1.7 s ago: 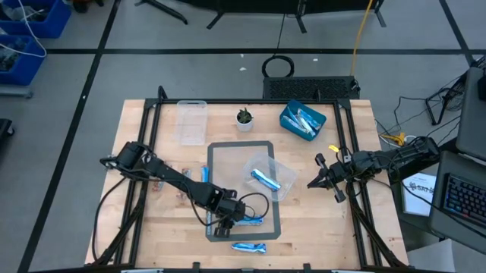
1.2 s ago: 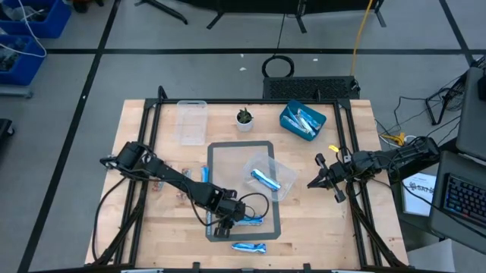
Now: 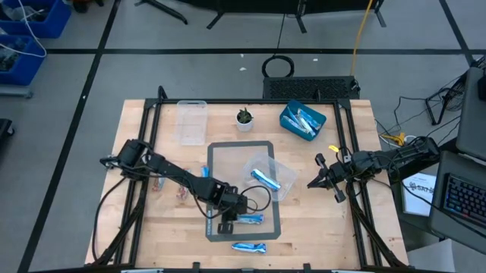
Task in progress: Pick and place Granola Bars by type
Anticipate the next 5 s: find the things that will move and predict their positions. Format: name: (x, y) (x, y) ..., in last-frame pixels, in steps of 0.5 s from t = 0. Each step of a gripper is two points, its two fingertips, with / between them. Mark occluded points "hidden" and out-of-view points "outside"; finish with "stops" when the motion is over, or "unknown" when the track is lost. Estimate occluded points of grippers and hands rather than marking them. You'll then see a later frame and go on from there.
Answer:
blue granola bar: (247, 219) (249, 219) (249, 213) (241, 193) (240, 171) (245, 154) (263, 160) (270, 176) (267, 180) (264, 184) (262, 185)
robot's left gripper: (237, 217)/(237, 217) (237, 216)/(237, 216) (239, 211)/(239, 211) (233, 193)/(233, 193) (232, 169)/(232, 169) (238, 156)/(238, 156) (253, 161)/(253, 161) (260, 174)/(260, 174) (260, 173)/(260, 176) (261, 173)/(260, 176) (259, 188)/(257, 192)

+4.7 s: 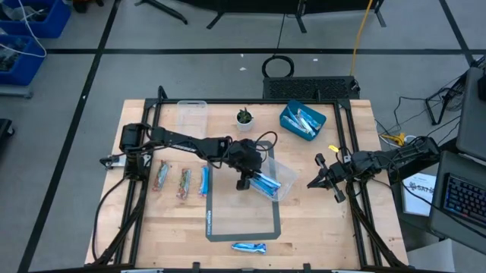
blue granola bar: (249, 247) (249, 247) (249, 247) (249, 247) (249, 247) (249, 247) (248, 242) (245, 235) (243, 227) (250, 233) (250, 232)
robot's left gripper: (261, 173)/(260, 176) (251, 205)/(249, 208) (240, 230)/(240, 230) (239, 248)/(238, 249) (243, 251)/(243, 251) (244, 250)/(244, 250) (243, 245)/(243, 245) (237, 237)/(236, 237) (225, 216)/(225, 216) (238, 226)/(238, 230) (247, 217)/(248, 226)

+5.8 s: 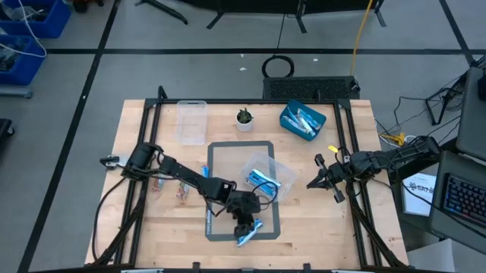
blue granola bar: (250, 232) (251, 235) (250, 233) (250, 231) (250, 231) (252, 220) (253, 199) (242, 172) (242, 158) (261, 157) (267, 165)
robot's left gripper: (254, 222)/(254, 230) (258, 225)/(257, 232) (257, 224)/(257, 232) (257, 227)/(257, 232) (257, 230)/(257, 230) (259, 225)/(259, 225) (263, 198)/(263, 198) (249, 169)/(249, 170) (248, 156)/(248, 156) (270, 157)/(270, 157) (276, 166)/(276, 167)

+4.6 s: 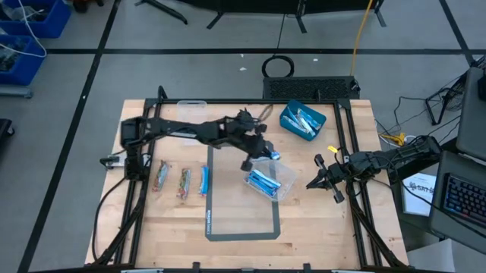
blue granola bar: (265, 157) (268, 167) (269, 168) (270, 167) (273, 168) (282, 175) (284, 179) stops
robot's left gripper: (272, 157)/(272, 157) (275, 169)/(275, 169) (274, 176)/(274, 176) (275, 172)/(275, 173) (276, 167)/(276, 168) (279, 165)/(278, 169) (282, 171)/(281, 175) (285, 201)/(285, 201) (261, 181)/(261, 182) (223, 164)/(223, 164) (221, 166)/(221, 166)

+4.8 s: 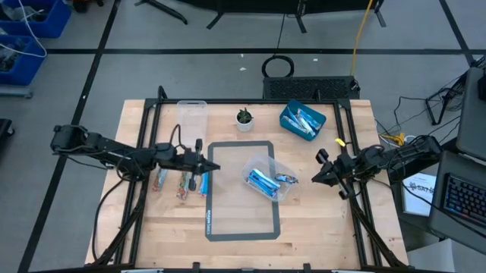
blue granola bar: (284, 179) (284, 179) (283, 178) (283, 178) (279, 175) (275, 174) stops
robot's right gripper: (312, 180)/(312, 180) (306, 172)/(306, 172) (301, 177)/(301, 177) (297, 183)/(297, 183) (290, 180)/(290, 180) (283, 180)/(283, 180) (290, 178)/(290, 178) (302, 185)/(302, 185) (304, 176)/(304, 176) (303, 165)/(303, 165) (302, 158)/(302, 158)

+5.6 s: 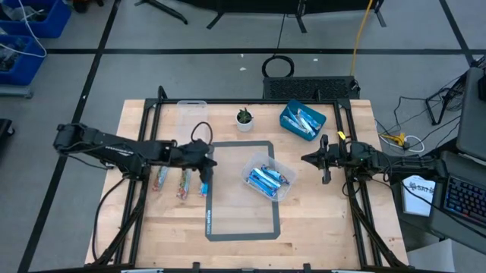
blue granola bar with red end: (204, 180) (204, 180) (203, 180) (202, 180) (200, 180) (200, 180) (201, 180) (200, 179) (195, 155) (190, 130) (186, 111)
robot's left gripper: (217, 163)/(217, 163) (205, 174)/(206, 174) (206, 180)/(209, 180) (207, 181)/(212, 183) (203, 173)/(208, 175) (198, 170)/(203, 172) (200, 174)/(205, 176) (202, 174)/(203, 175) (215, 154)/(215, 154) (192, 113)/(192, 113) (188, 112)/(188, 112)

